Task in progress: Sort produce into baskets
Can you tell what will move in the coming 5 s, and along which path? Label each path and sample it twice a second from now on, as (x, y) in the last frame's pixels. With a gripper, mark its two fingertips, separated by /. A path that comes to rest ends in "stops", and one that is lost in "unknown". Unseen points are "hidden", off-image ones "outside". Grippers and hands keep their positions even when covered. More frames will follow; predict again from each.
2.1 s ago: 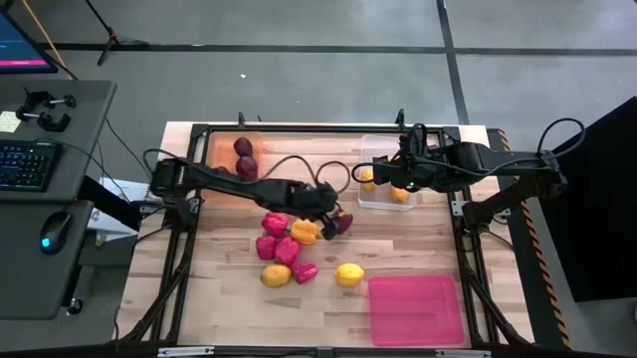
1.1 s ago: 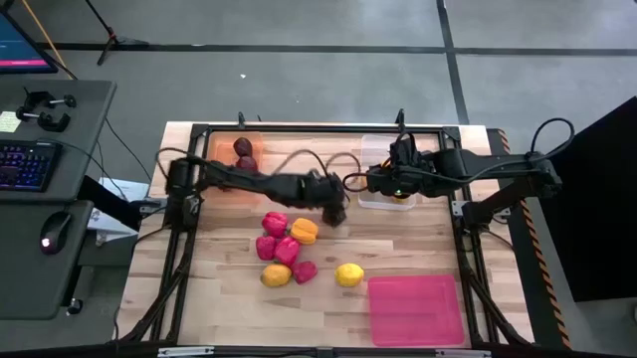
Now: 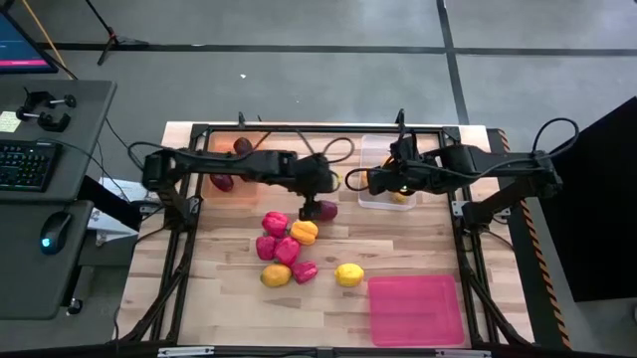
dark purple fruit: (324, 211) (327, 211) (330, 211) (285, 174) (244, 167) (238, 171) (244, 184) (246, 189) stops
robot's left gripper: (325, 186)/(325, 205) (328, 201)/(329, 220) (327, 206)/(330, 222) (297, 160)/(305, 175) (236, 169)/(251, 175) (233, 171)/(248, 177) (231, 169)/(251, 178) (243, 176)/(260, 181) (267, 173)/(275, 182) stops
robot's right gripper: (369, 172)/(391, 166) (369, 168)/(391, 161) (370, 166)/(392, 159) (372, 163)/(394, 156) (372, 159)/(395, 152) (372, 159)/(395, 152) (372, 159)/(395, 152) (336, 183)/(359, 174) (300, 240)/(311, 220) (299, 242)/(308, 222) (295, 235)/(304, 215)

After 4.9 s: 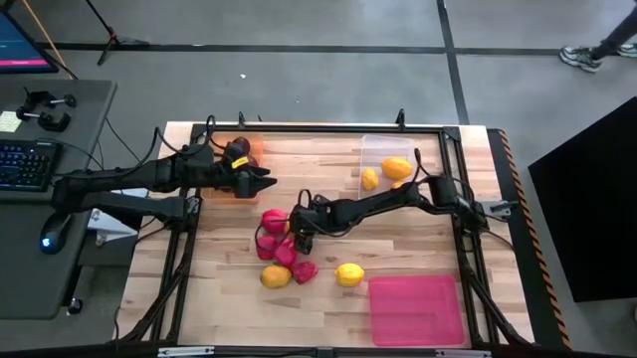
yellow bell pepper: (299, 226) (293, 220) hidden (368, 214) (377, 255) (395, 293) (402, 309) (399, 317) (395, 324) stops
robot's left gripper: (270, 172)/(276, 180) (274, 166)/(276, 173) (274, 164)/(275, 172) (275, 163)/(277, 171) (285, 174)/(290, 181) (296, 175)/(297, 182) (296, 173)/(297, 179) (296, 174)/(297, 179) (296, 174)/(297, 179) (296, 174)/(297, 179) (294, 169)/(293, 175)
robot's right gripper: (296, 236)/(306, 217) (293, 229)/(301, 212) (319, 212)/(324, 196) (361, 217)/(371, 204) (370, 260)/(378, 247) (394, 309)/(404, 299) (404, 322)/(418, 311) (387, 302)/(401, 293) (348, 286)/(356, 268) (351, 284)/(350, 259) (349, 282)/(350, 263)

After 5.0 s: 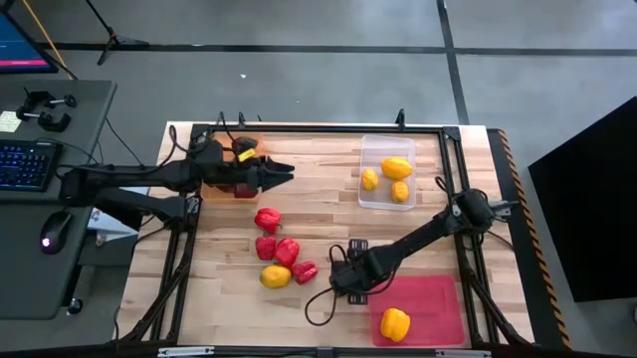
yellow lemon: hidden (373, 195) (394, 163) (392, 168) (377, 192) stops
red bell pepper: (268, 220) (268, 220) (268, 220) (268, 220) (268, 220) (268, 223) (267, 224) (287, 212) (330, 233) (358, 262) (371, 276)
robot's left gripper: (294, 169)/(293, 175) (274, 148)/(267, 159) (278, 168)/(270, 181) (278, 175)/(270, 189) (286, 200)/(285, 217) (269, 211)/(263, 237) (270, 210)/(265, 233) (277, 204)/(277, 221) (336, 219)/(335, 239) (382, 277)/(376, 298) (396, 278)/(390, 302)
robot's right gripper: (349, 282)/(350, 263) (372, 204)/(381, 190) (380, 170)/(397, 170) (375, 179)/(393, 179) (373, 165)/(386, 164) (366, 183)/(380, 179) (355, 204)/(371, 199) (365, 200)/(379, 193) (373, 185)/(384, 180) (380, 173)/(391, 166) (381, 171)/(392, 165)

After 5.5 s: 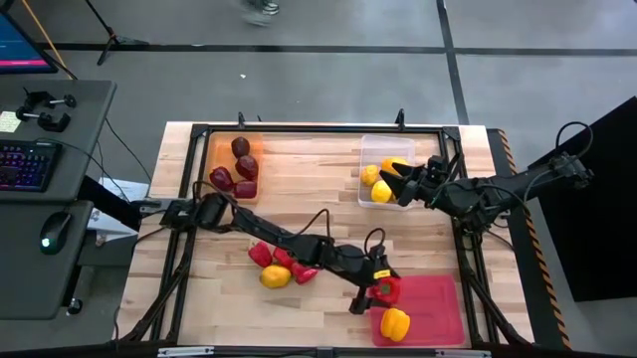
red bell pepper: (385, 289) (405, 301) (424, 312) (432, 316) stops
red bell pepper: (287, 252) (287, 252) (287, 252) (285, 252) (282, 252) (319, 229) (364, 263) (386, 288) (392, 295) stops
robot's left gripper: (399, 281)/(391, 309) (386, 264)/(378, 293) (308, 213)/(311, 238) (281, 231)/(297, 247) (277, 241)/(293, 259) (319, 221)/(326, 237) (375, 260)/(369, 282) (404, 276)/(397, 303) (384, 248)/(376, 276) (294, 231)/(285, 257) (264, 232)/(254, 256)

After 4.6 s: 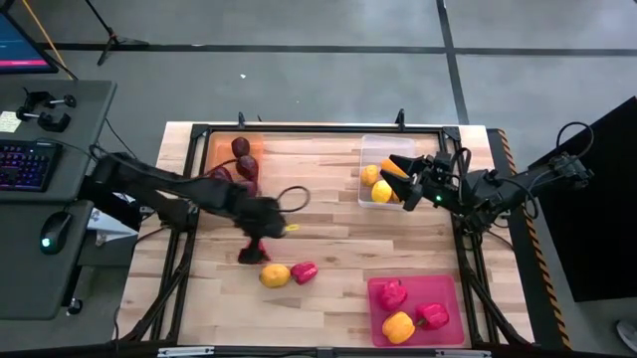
small red bell pepper: (256, 252) (256, 252) (277, 235) (298, 219) (327, 222) (377, 289) (383, 296) (376, 292) (357, 275) (345, 266) (345, 266)
robot's left gripper: (279, 234)/(271, 258) (267, 234)/(253, 257) (265, 244)/(249, 264) (269, 237)/(261, 250) (332, 208)/(331, 226) (390, 279)/(383, 298) (398, 282)/(391, 303) (398, 275)/(390, 301) (368, 240)/(357, 263) (342, 240)/(336, 260) (320, 190)/(320, 214)
robot's right gripper: (382, 171)/(389, 158) (381, 171)/(389, 159) (381, 171)/(389, 159) (381, 171)/(389, 159) (381, 170)/(389, 159) (380, 171)/(389, 159) (379, 174)/(388, 164) (379, 174)/(388, 164) (379, 175)/(388, 164) (373, 201)/(378, 191) (364, 287)/(370, 278)

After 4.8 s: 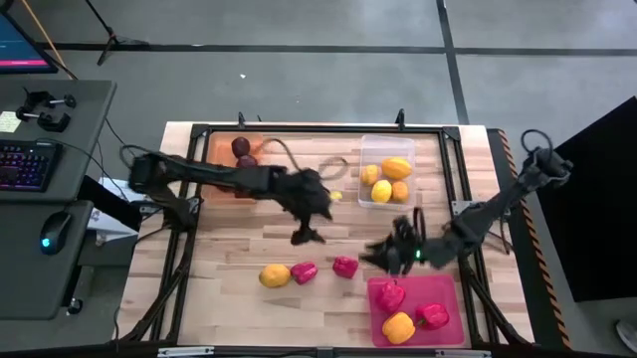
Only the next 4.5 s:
red bell pepper: (391, 296) (391, 296) (388, 295) (384, 293) (385, 292) hidden hidden (410, 293) stops
small red bell pepper: (345, 266) (345, 266) (345, 266) (345, 266) (345, 266) (345, 266) (345, 266) (347, 266) (351, 265) (362, 249)
robot's left gripper: (331, 220)/(326, 241) (308, 176)/(312, 199) (306, 178)/(309, 201) (306, 176)/(310, 199) (306, 176)/(310, 199) (306, 171)/(312, 194) (338, 222)/(328, 247) (351, 250)/(341, 273) (352, 253)/(346, 271) (358, 250)/(356, 260)
robot's right gripper: (360, 253)/(365, 244) (374, 279)/(393, 267) (377, 307)/(397, 291) (383, 299)/(383, 299) (384, 289)/(384, 289) (400, 307)/(400, 307) (386, 268)/(386, 268) (384, 251)/(384, 251) (383, 248)/(383, 248) (382, 246)/(382, 246)

